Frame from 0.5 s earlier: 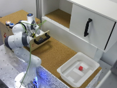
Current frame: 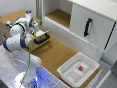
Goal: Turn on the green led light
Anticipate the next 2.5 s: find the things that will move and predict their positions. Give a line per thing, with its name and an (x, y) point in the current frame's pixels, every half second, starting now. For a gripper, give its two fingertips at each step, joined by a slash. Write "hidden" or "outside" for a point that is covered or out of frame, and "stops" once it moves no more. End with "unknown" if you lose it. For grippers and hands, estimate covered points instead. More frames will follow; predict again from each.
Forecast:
gripper: (36, 31)/(32, 29) (30, 26)/(24, 24) (23, 24)/(16, 22) (16, 24)/(11, 23) (14, 23)/(13, 23) (14, 23)/(14, 23)

